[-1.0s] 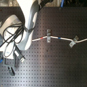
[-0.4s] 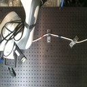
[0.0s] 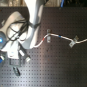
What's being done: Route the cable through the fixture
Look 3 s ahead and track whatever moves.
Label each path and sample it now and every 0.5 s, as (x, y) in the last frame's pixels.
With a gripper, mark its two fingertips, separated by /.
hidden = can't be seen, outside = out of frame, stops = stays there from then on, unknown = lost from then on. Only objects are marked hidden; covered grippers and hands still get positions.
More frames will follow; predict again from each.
robot's right gripper: (22, 42)/(22, 41) (20, 39)/(20, 38) (20, 39)/(20, 38) (20, 40)/(20, 39) (20, 41)/(20, 40) (20, 40)/(20, 39) (20, 40)/(20, 39)

